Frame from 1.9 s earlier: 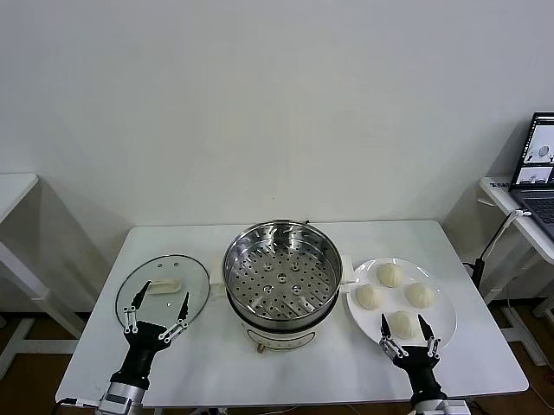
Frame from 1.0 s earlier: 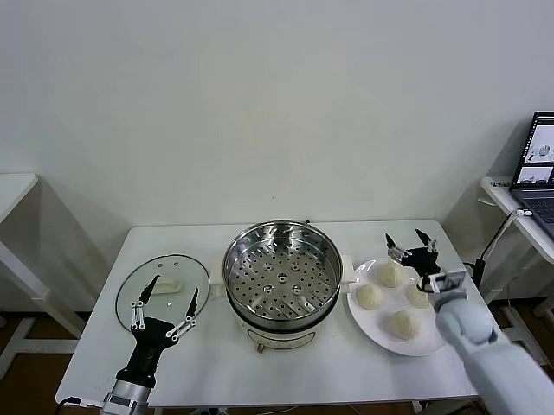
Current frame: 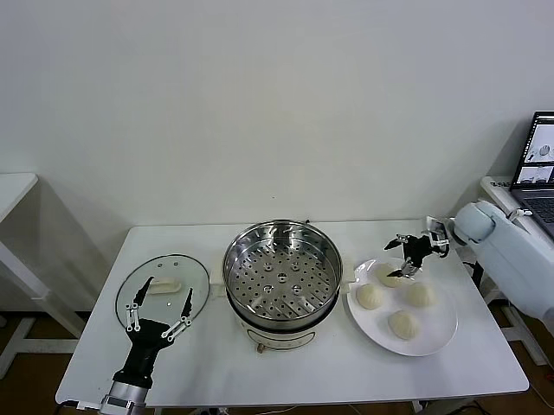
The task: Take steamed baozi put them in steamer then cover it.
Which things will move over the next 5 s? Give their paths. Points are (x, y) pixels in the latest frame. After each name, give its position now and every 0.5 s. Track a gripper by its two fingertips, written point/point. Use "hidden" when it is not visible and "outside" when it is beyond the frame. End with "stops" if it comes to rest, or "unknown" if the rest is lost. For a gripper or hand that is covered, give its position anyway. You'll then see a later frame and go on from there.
white steamed baozi: (390, 275) (389, 274) (376, 261) (354, 238) (332, 215) (298, 232) (283, 247) (279, 252) stops
robot's right gripper: (391, 253)/(395, 280) (388, 261)/(397, 287) (389, 264)/(397, 285) (368, 232)/(382, 252) (310, 214)/(334, 227) (280, 235)/(306, 241) (271, 251)/(296, 254) (266, 247)/(298, 251) (310, 213)/(338, 233) (368, 249)/(383, 278) (374, 272)/(384, 301)

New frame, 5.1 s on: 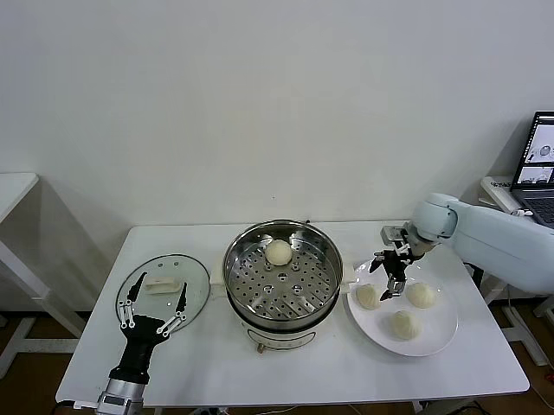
white steamed baozi: (370, 297) (370, 297) (369, 295) (368, 261) (322, 241) (292, 251) (268, 267) (250, 280) stops
robot's right gripper: (373, 274)/(382, 303) (369, 282)/(377, 309) (370, 284)/(376, 305) (367, 244)/(376, 265) (311, 230)/(324, 251) (266, 253)/(276, 273) (251, 269)/(260, 288) (247, 262)/(262, 291) (310, 232)/(326, 262) (388, 263)/(406, 294) (403, 295)/(420, 326)

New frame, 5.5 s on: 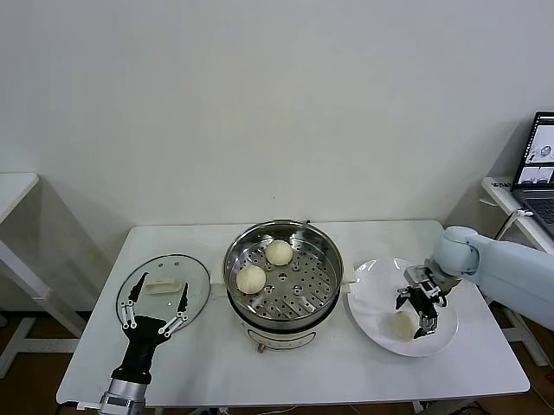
white steamed baozi: (404, 324) (399, 306) (394, 288) (343, 252) (301, 275) (289, 300) (285, 305) stops
robot's right gripper: (401, 309)/(418, 339) (402, 315)/(415, 338) (383, 271)/(400, 293) (323, 242)/(349, 258) (285, 279)/(314, 280) (277, 307)/(305, 302) (270, 297)/(307, 293) (318, 218)/(348, 241) (411, 232)/(425, 262) (432, 268)/(442, 297) (428, 280)/(437, 308)

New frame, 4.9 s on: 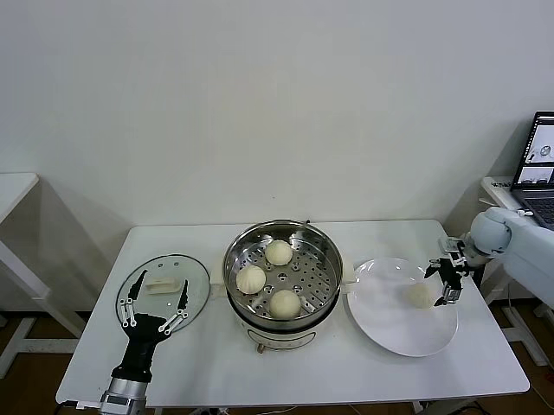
white steamed baozi: (421, 295) (410, 276) (399, 258) (372, 233) (324, 250) (314, 265) (313, 269) stops
robot's left gripper: (143, 271)/(187, 281) (142, 271)/(185, 281) (143, 270)/(187, 280) (146, 268)/(189, 279) (145, 268)/(188, 277) (138, 267)/(182, 276) (136, 266)/(180, 275) (138, 267)/(182, 276) (136, 263)/(179, 273) (128, 258)/(167, 270) (129, 273)/(154, 291)
robot's right gripper: (429, 278)/(438, 307) (422, 283)/(429, 308) (417, 269)/(425, 291) (365, 224)/(377, 247) (322, 242)/(336, 264) (312, 256)/(327, 277) (310, 258)/(326, 282) (301, 251)/(319, 279) (285, 189)/(284, 225) (347, 141)/(317, 164) (416, 202)/(381, 208)

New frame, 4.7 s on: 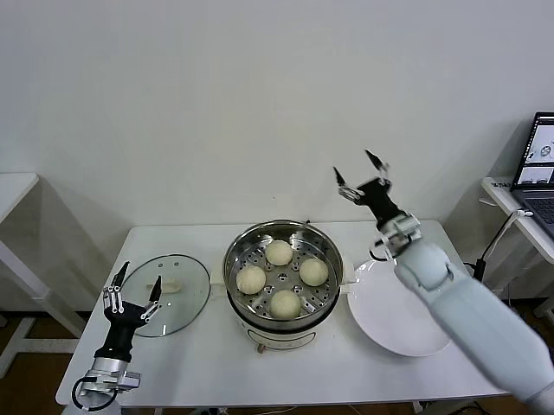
glass lid with white handle: (163, 295) (163, 295) (163, 295) (163, 295) (163, 295) (163, 295) (163, 295) (161, 295) (141, 280) (174, 265) (229, 252)
robot's left gripper: (127, 261)/(161, 275) (133, 278)/(155, 296) (144, 277)/(159, 295) (146, 269)/(158, 287) (152, 266)/(162, 285) (155, 260)/(164, 279) (158, 262)/(164, 276) (160, 270)/(162, 273) (143, 257)/(144, 259) (136, 222)/(139, 225) (218, 213)/(220, 216)
robot's right gripper: (374, 154)/(340, 169) (425, 225)/(389, 228) (426, 258)/(391, 259) (422, 268)/(387, 268) (420, 271)/(385, 271) (416, 274)/(382, 275) (416, 275)/(381, 275) (415, 275)/(380, 275) (411, 273)/(376, 273) (410, 271)/(375, 271) (415, 274)/(380, 274)

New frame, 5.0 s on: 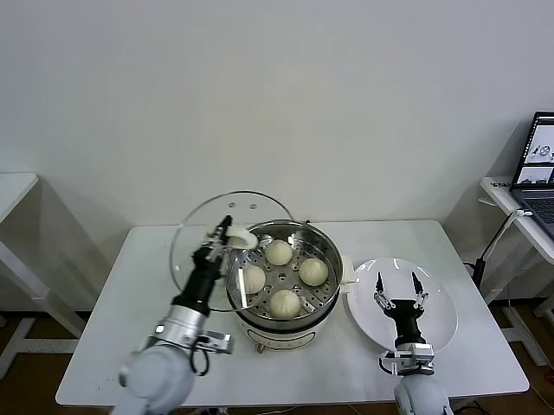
glass lid with white handle: (233, 251) (266, 261) (279, 266) (281, 268) stops
robot's left gripper: (223, 214)/(225, 217) (264, 224)/(266, 228) (277, 228)/(278, 232) (281, 229)/(282, 233) (285, 233)/(285, 236) (286, 235)/(286, 239) (281, 230)/(282, 244) (276, 231)/(279, 257) (234, 224)/(252, 250) (164, 235)/(201, 252) (134, 246)/(175, 255)

